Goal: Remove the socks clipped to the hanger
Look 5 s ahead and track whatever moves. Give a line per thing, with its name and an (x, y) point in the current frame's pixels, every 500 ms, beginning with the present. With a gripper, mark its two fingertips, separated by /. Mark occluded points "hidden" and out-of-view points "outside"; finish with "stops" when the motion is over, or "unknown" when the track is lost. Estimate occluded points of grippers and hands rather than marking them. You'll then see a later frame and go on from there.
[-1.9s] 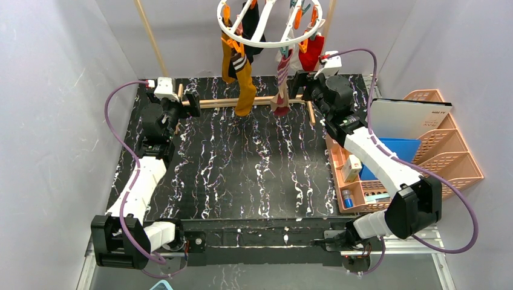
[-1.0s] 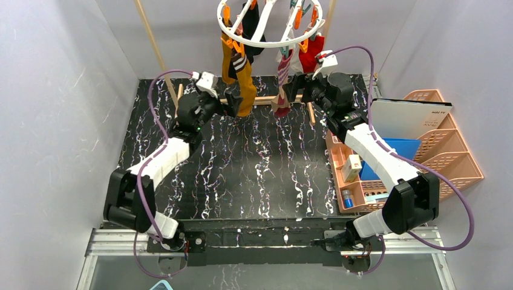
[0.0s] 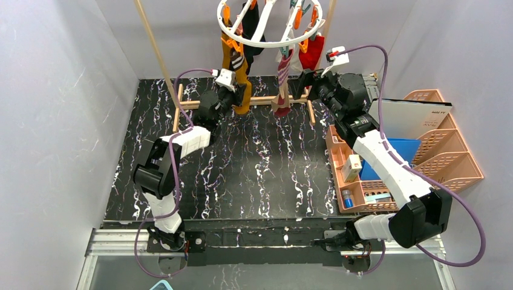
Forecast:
mustard sock with striped cuff: (240, 83) (241, 84) (242, 86) (246, 88) (248, 89) (248, 90) (248, 90) (248, 90) (252, 105) (256, 129) (257, 137)
black sock: (252, 43) (253, 44) (253, 45) (243, 52) (240, 54) (242, 56) (241, 56) (240, 56) (242, 57) (242, 60) (248, 68)
mustard sock with striped cuff: (228, 54) (230, 54) (232, 54) (227, 57) (225, 58) (228, 59) (226, 58) (225, 57) (228, 59) (226, 62) (229, 69)
black sock: (251, 24) (253, 24) (255, 24) (246, 26) (242, 27) (244, 28) (243, 28) (242, 28) (245, 29) (240, 33) (233, 39)
robot's left gripper: (245, 83)/(247, 84) (246, 86)/(246, 86) (249, 92)/(249, 92) (249, 96)/(249, 96) (251, 98)/(252, 99) (252, 99)/(252, 99) (251, 99)/(252, 99) (251, 99)/(251, 99) (250, 100)/(250, 101) (234, 110)/(255, 118) (236, 108)/(256, 120)
robot's right gripper: (288, 80)/(310, 75) (270, 88)/(290, 78) (244, 84)/(265, 75) (245, 60)/(264, 56) (235, 55)/(255, 51) (240, 54)/(259, 50) (243, 52)/(261, 48) (248, 48)/(257, 46) (250, 46)/(256, 44) (240, 48)/(263, 42) (245, 56)/(272, 46)

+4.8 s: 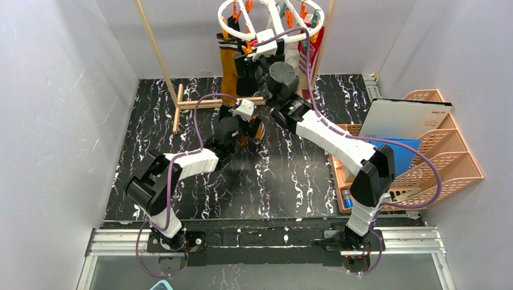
mustard sock with striped cuff: (254, 134) (263, 142) stops
black sock: (246, 67) (251, 68) (254, 69) (257, 70) (258, 70) (260, 70) (259, 69) (256, 71) (261, 76) (262, 78) (265, 79)
mustard sock with striped cuff: (228, 68) (230, 71) (232, 72) (233, 72) (234, 74) (236, 75) (237, 76) (236, 73) (230, 73) (238, 72) (242, 75)
black sock: (234, 38) (232, 40) (231, 42) (230, 43) (230, 44) (231, 45) (230, 45) (230, 42) (232, 43) (231, 45) (226, 53)
robot's left gripper: (233, 110)/(254, 118) (251, 115)/(265, 133) (248, 125)/(262, 141) (230, 98)/(251, 109) (240, 76)/(260, 87) (248, 71)/(260, 78) (257, 74)/(258, 75) (255, 80)/(256, 80) (262, 88)/(262, 88) (259, 99)/(259, 99) (259, 102)/(259, 102)
robot's right gripper: (239, 52)/(265, 43) (252, 56)/(280, 47) (269, 52)/(298, 45) (273, 51)/(302, 45) (277, 73)/(303, 68) (280, 89)/(305, 84) (282, 93)/(307, 88) (279, 96)/(303, 90) (265, 96)/(287, 88) (267, 88)/(284, 79) (261, 79)/(275, 68)

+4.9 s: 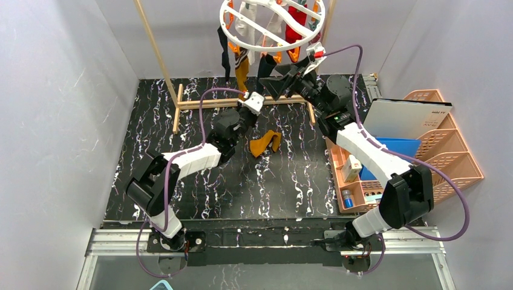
black sock: (265, 79) (268, 79) (272, 79) (273, 78) (277, 78) (280, 79) (282, 79) stops
mustard sock with striped cuff: (242, 74) (241, 81) (247, 81) (251, 81) stops
robot's left gripper: (259, 102)/(259, 103) (267, 103)/(267, 104) (268, 104)/(268, 104) (268, 104)/(269, 105) (274, 105)/(274, 105) (279, 107)/(280, 107) (282, 107)/(282, 107) stops
robot's right gripper: (260, 78)/(274, 67) (253, 56)/(270, 51) (258, 56)/(278, 54) (261, 55)/(282, 52) (266, 54)/(288, 52) (271, 53)/(294, 51) (281, 47)/(303, 49) (275, 48)/(298, 48) (269, 50)/(292, 49) (274, 47)/(297, 49) (276, 42)/(296, 44)

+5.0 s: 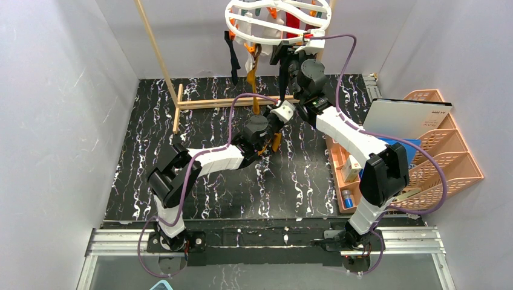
black sock: (285, 79) (286, 79) (285, 119) (284, 146) stops
mustard sock with striped cuff: (254, 81) (256, 83) (256, 82) (253, 80) (251, 80) (255, 82) (256, 88) stops
robot's left gripper: (283, 108)/(284, 108) (284, 109)/(284, 109) (276, 114)/(288, 125) (253, 106)/(275, 117) (221, 94)/(244, 99) (235, 82)/(256, 88) (235, 93)/(255, 100) (231, 95)/(252, 101) (232, 100)/(253, 104) (241, 98)/(259, 104) (243, 98)/(261, 109)
robot's right gripper: (276, 42)/(296, 44) (283, 42)/(289, 43) (282, 41)/(288, 41) (276, 40)/(295, 42) (274, 48)/(297, 48) (278, 54)/(302, 54) (282, 63)/(306, 63) (292, 65)/(316, 67) (294, 65)/(319, 67) stops

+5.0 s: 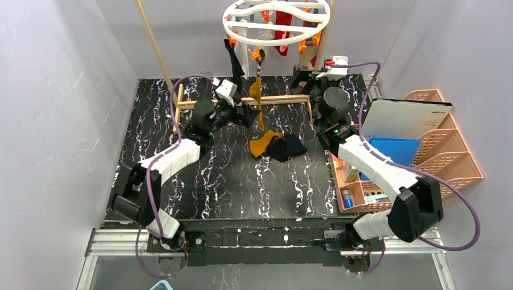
mustard sock with striped cuff: (257, 91) (256, 90) (255, 88) (254, 92) (254, 95) (257, 97) (262, 97) (265, 98) (266, 98) (263, 120) (264, 144)
robot's left gripper: (242, 100)/(260, 110) (249, 107)/(265, 115) (255, 97)/(269, 103) (260, 105)/(260, 105) (259, 114)/(259, 114) (270, 118)/(270, 118) (270, 118)/(271, 119) (271, 119)/(271, 119) (271, 120)/(271, 120) (271, 122)/(271, 122) (265, 115)/(284, 131)
robot's right gripper: (296, 65)/(322, 67) (296, 65)/(322, 67) (298, 65)/(324, 67) (297, 67)/(323, 68) (267, 83)/(288, 76) (251, 70)/(272, 63) (249, 62)/(270, 56) (252, 57)/(273, 52) (259, 53)/(269, 50) (260, 52)/(267, 50) (263, 49)/(269, 47)

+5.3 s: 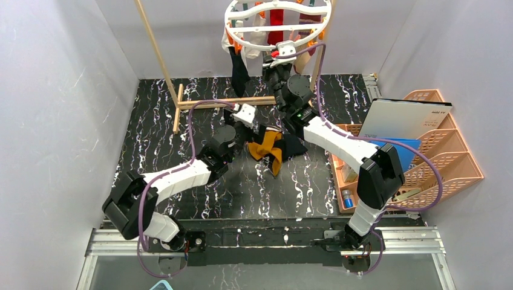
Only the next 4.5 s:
black sock: (239, 72) (251, 79) (264, 80) (272, 80) (277, 81) (277, 84) (273, 88) stops
robot's left gripper: (242, 111)/(265, 122) (223, 106)/(246, 110) (240, 91)/(262, 97) (249, 87)/(270, 97) (261, 80)/(274, 91) (279, 93)/(279, 94) (276, 102)/(276, 102) stops
robot's right gripper: (264, 49)/(271, 48) (276, 47)/(283, 45) (293, 44)/(300, 43) (306, 43)/(313, 43) (310, 43)/(316, 43) (310, 44)/(317, 43) (301, 48)/(326, 47) (279, 74)/(297, 65) (285, 72)/(296, 61) (281, 64)/(288, 55)

